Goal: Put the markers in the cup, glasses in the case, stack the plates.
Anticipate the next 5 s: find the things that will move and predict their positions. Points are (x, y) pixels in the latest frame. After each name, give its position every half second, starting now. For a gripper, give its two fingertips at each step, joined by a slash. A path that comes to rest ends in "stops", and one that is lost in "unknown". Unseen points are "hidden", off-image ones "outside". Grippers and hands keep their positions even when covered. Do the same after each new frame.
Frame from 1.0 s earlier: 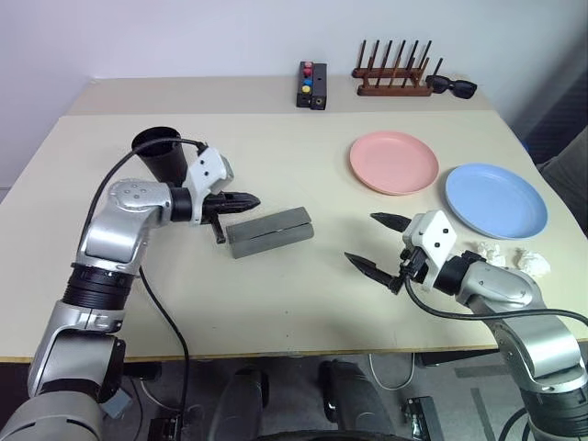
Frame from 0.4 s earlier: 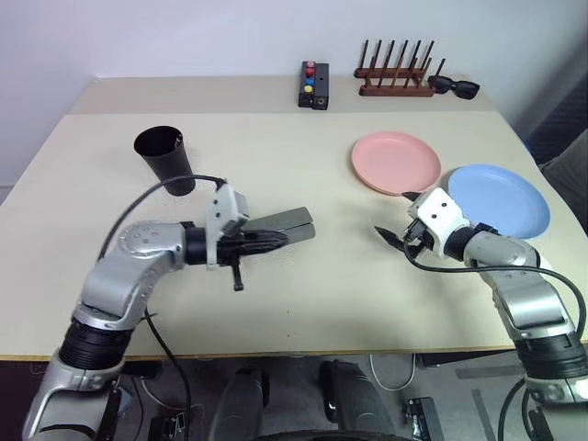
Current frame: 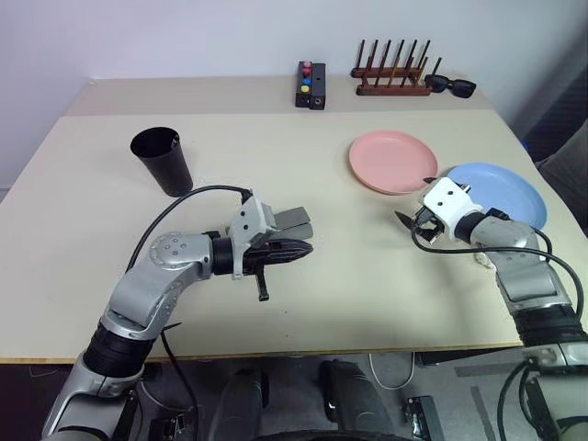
pink plate: (391, 162) (391, 162) (391, 162) (391, 162) (391, 162) (389, 160) (384, 162) (383, 200) stops
blue plate: (496, 200) (496, 200) (490, 197) (490, 197) (490, 197) (490, 197) (490, 197) (490, 197) (490, 197) (490, 197) (488, 182)
right gripper: (394, 211)/(423, 179) (402, 205)/(426, 172) (432, 200)/(466, 171) (435, 209)/(467, 188) (389, 196)/(413, 163) (386, 192)/(393, 184) (384, 207)/(386, 204) (394, 237)/(398, 227) (424, 215)/(442, 186) (447, 223)/(469, 206) (450, 209)/(457, 202)

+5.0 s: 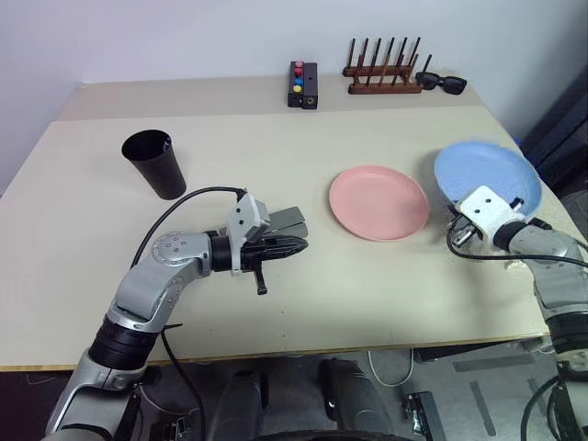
blue plate: (488, 182) (404, 190) (385, 201) (390, 205) stops
crumpled white tissue: (488, 254) hidden hidden (488, 254) (488, 254) (455, 240) (399, 216) (374, 207) stops
crumpled white tissue: (525, 261) hidden (525, 261) hidden hidden hidden hidden (532, 263) (530, 260) (500, 239) (405, 205)
left gripper: (308, 243)/(308, 245) (299, 235)/(299, 238) (299, 233)/(298, 235) (316, 239)/(315, 242) (334, 244)/(333, 246) (336, 243)/(336, 246) (333, 241)/(333, 243) (335, 241)/(335, 243) (340, 239)/(340, 242) (330, 235)/(329, 238) (300, 220)/(300, 223)
right gripper: (450, 209)/(457, 202) (385, 224)/(388, 216) (366, 233)/(374, 210) (439, 250)/(458, 227) (471, 254)/(490, 243) (457, 239)/(468, 231) (412, 217)/(433, 202) (488, 228)/(517, 216) (519, 261)/(536, 253) (495, 245)/(505, 240) (405, 214)/(414, 209)

